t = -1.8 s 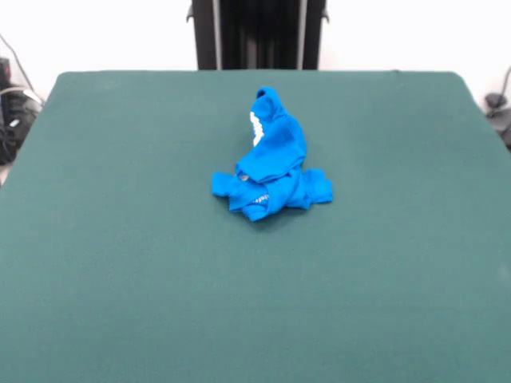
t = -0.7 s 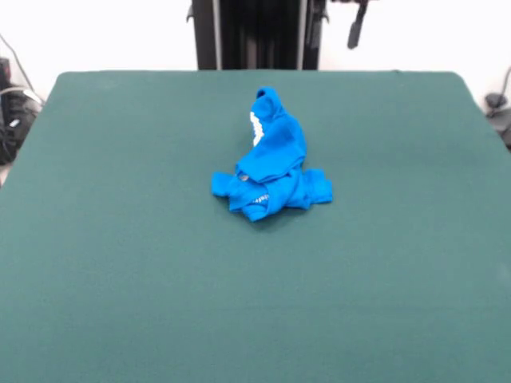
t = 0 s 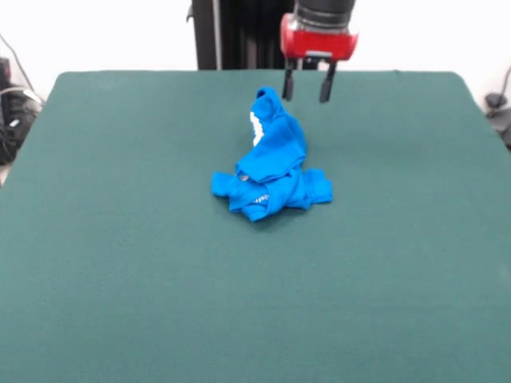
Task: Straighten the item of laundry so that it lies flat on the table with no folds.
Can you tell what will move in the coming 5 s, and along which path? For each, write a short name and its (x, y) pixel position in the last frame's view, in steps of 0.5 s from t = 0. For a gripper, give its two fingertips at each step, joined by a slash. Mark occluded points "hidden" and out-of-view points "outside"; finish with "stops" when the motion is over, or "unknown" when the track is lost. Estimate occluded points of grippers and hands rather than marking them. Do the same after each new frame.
gripper: (316, 108)/(290, 105) (297, 114)/(271, 110) (291, 115)/(266, 111) (294, 106)/(267, 102) (305, 89)/(276, 86) (304, 95)/(273, 91) (277, 104)/(244, 99) (265, 119)/(232, 113) (274, 129)/(242, 123) (275, 129)/(243, 124) (287, 129)/(255, 124)

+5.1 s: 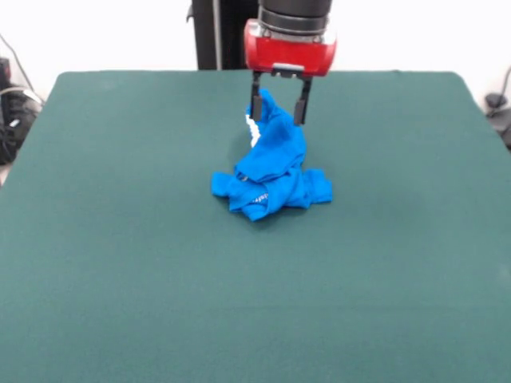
gripper: (291, 129)/(259, 124) (294, 131)/(263, 126) (292, 150)/(262, 146) (291, 161)/(263, 157) (291, 158)/(262, 154) (270, 153)/(270, 153) (267, 142)/(260, 141) (280, 141)/(250, 136) (283, 136)/(254, 132) (290, 121)/(262, 117) (293, 124)/(265, 121)

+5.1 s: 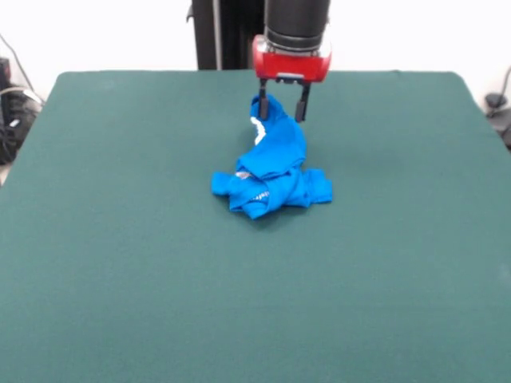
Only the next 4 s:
blue T-shirt: (273, 167) (274, 168) (274, 168) (275, 164) (277, 141) (256, 113) (178, 98) (146, 99) (149, 102)
gripper: (293, 127)/(266, 123) (295, 133)/(270, 130) (284, 136)/(284, 136) (285, 124)/(285, 124) (289, 70)/(289, 70) (239, 28)/(239, 28) (148, 4)/(148, 4) (134, 5)/(134, 5) (139, 9)/(139, 9)

